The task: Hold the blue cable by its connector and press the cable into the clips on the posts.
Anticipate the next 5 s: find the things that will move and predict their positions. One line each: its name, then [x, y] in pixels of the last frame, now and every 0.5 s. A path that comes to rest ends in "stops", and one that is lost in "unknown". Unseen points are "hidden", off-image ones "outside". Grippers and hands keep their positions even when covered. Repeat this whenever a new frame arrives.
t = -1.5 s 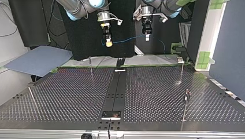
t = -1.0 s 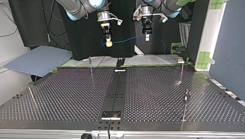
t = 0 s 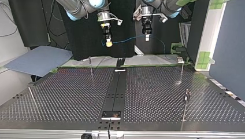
blue cable: [138, 37] [139, 36] [139, 36] [139, 35] [140, 42] [140, 48] [142, 51] [145, 54] [147, 57] [154, 63] [160, 69]
robot's left gripper: [147, 40] [147, 40] [148, 40] [148, 39] [149, 46] [155, 52] [157, 58] [163, 56] [173, 59] [180, 63] [191, 72]
robot's right gripper: [110, 44] [112, 40] [112, 39] [112, 39] [116, 42] [107, 53] [94, 64] [98, 67] [109, 64] [118, 67] [120, 72]

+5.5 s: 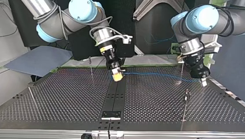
blue cable: [166, 76] [167, 80] [168, 82] [167, 84] [166, 84] [165, 89] [164, 95] [164, 95] [165, 95] [165, 94] [165, 92]
robot's left gripper: [205, 85] [219, 93] [214, 96] [211, 97] [207, 101] [205, 107] [206, 108] [204, 109] [202, 111] [199, 109] [195, 102]
robot's right gripper: [119, 76] [119, 77] [122, 81] [122, 82] [118, 84] [116, 88] [113, 96] [114, 101] [115, 99] stops

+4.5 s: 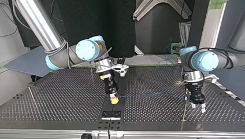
robot's left gripper: [199, 109] [195, 102] [194, 95] [191, 86] [190, 85] [196, 88] [196, 85] [191, 81] [194, 87] stops

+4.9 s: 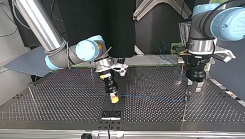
blue cable: [165, 98] [165, 98] [165, 99] [165, 99] [165, 99] [164, 99] [164, 99] [165, 98] [165, 98] [164, 95] [163, 89]
robot's left gripper: [195, 87] [188, 87] [182, 88] [178, 90] [175, 98] [169, 102] [167, 106] [168, 106] [164, 104] [156, 98] [146, 84]
robot's right gripper: [116, 98] [116, 98] [114, 100] [113, 98] [113, 97] [112, 98] [112, 98] [113, 98] [114, 97] [114, 93] [109, 84]

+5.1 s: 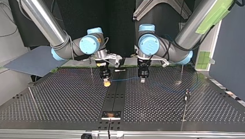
blue cable: [162, 88] [161, 83] [159, 81] [158, 79] [156, 78] [155, 77] [153, 76] [151, 75] [148, 75] [145, 73] [143, 74]
robot's left gripper: [143, 81] [132, 71] [128, 67] [123, 62] [122, 55] [120, 53] [118, 53] [112, 50] [106, 52] [101, 51] [101, 52]
robot's right gripper: [108, 82] [106, 72] [102, 66] [100, 56] [98, 46] [93, 45] [87, 48] [82, 49] [77, 51] [77, 52] [73, 55]

